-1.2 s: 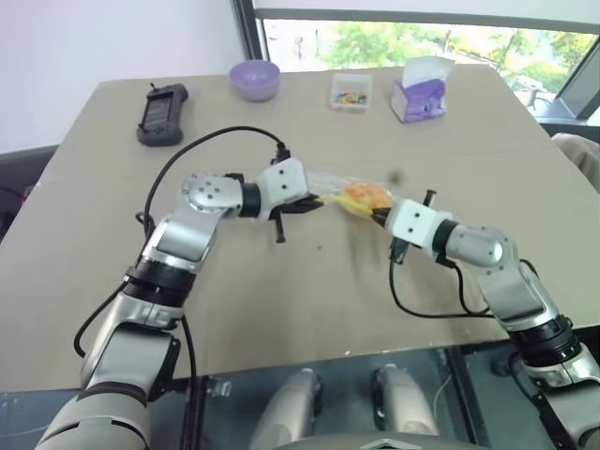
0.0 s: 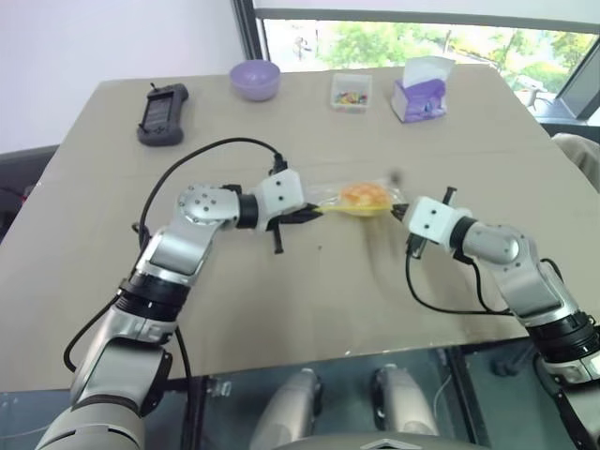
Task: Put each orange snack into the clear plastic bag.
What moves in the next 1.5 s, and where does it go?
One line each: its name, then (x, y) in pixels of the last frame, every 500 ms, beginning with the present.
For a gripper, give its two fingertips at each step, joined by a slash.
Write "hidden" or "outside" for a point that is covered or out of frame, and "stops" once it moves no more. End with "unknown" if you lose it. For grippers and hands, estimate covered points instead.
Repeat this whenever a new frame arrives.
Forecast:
clear plastic bag with yellow zip: (352, 198) (359, 189) (367, 169) (354, 203)
round orange snack: (365, 199) (369, 189) (383, 171) (368, 203)
left gripper: (319, 207)/(322, 213) (316, 188)/(320, 194) (313, 142)/(318, 147) (316, 222)/(319, 231)
right gripper: (393, 206)/(391, 211) (413, 181)/(411, 187) (430, 121)/(427, 128) (413, 227)/(411, 236)

